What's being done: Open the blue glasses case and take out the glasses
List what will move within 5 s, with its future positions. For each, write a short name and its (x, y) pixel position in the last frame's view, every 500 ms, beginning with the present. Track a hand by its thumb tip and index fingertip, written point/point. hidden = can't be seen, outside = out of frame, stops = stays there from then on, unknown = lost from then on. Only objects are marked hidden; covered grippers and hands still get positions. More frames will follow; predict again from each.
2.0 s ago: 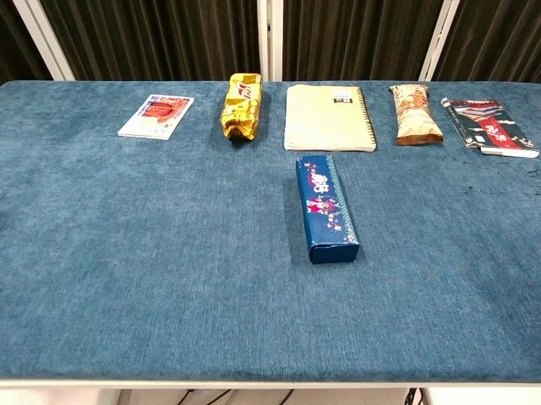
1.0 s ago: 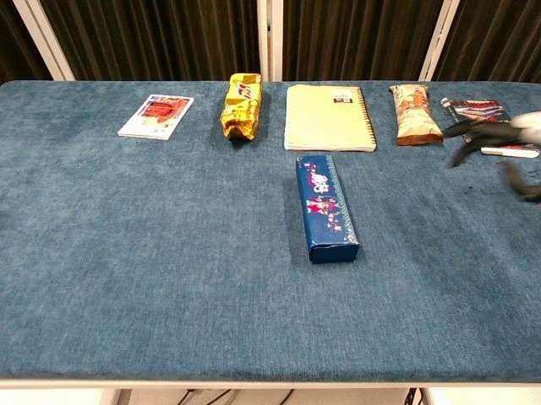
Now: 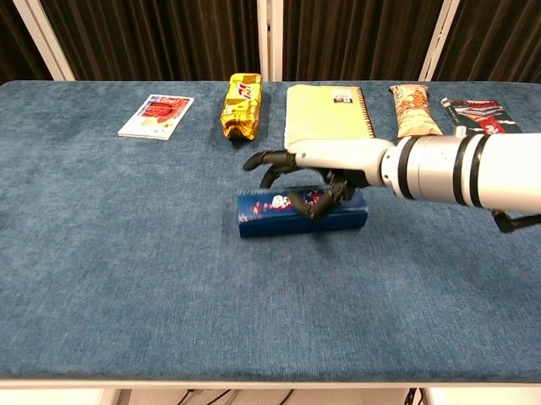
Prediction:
blue glasses case: (302, 211) (299, 212) (298, 212) (298, 212) (296, 210) (292, 202) (290, 200) (290, 201) (303, 220) (305, 225) (338, 224)
wire-frame glasses: hidden hidden hidden hidden hidden (304, 211) (304, 211) (304, 211) (301, 234) (299, 240) (318, 232)
white robot hand with black fingers: (291, 196)/(263, 187) (307, 214)/(277, 187) (311, 218)/(282, 188) (305, 212)/(279, 189) (299, 201)/(276, 185) (282, 176)/(260, 150) (330, 166)/(306, 160) (357, 189)/(329, 189) (358, 231)/(321, 229) (267, 232)/(236, 231) (278, 210)/(262, 213)

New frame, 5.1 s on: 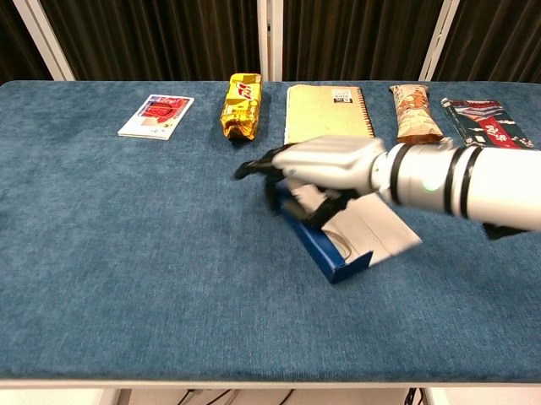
blue glasses case: (346, 224) (391, 237) (376, 231) (338, 217) (342, 219) (349, 227) (349, 225) (341, 207) (307, 174) (305, 189) (308, 197)
wire-frame glasses: (323, 230) (363, 221) (350, 215) (316, 198) (320, 195) (330, 200) (329, 198) (321, 179) (302, 160) (331, 225) (335, 232)
white robot hand with black fingers: (287, 205)/(273, 209) (375, 189)/(358, 185) (349, 204)/(331, 188) (305, 187)/(294, 176) (344, 190)/(318, 169) (348, 193)/(323, 176) (342, 187)/(320, 176) (322, 166)/(310, 159) (297, 133)/(284, 122) (295, 151)/(281, 132) (307, 174)/(289, 130)

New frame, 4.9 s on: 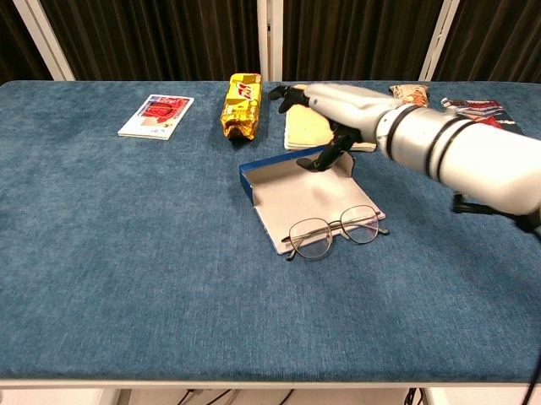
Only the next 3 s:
wire-frame glasses: (335, 232) (335, 232) (335, 232) (324, 226) (265, 223) (198, 248) (185, 247)
white robot hand with black fingers: (298, 162)/(281, 111) (342, 224)/(318, 204) (342, 231)/(327, 222) (323, 220)/(318, 218) (267, 216)/(258, 213) (262, 208)/(224, 169) (336, 165)/(269, 76)

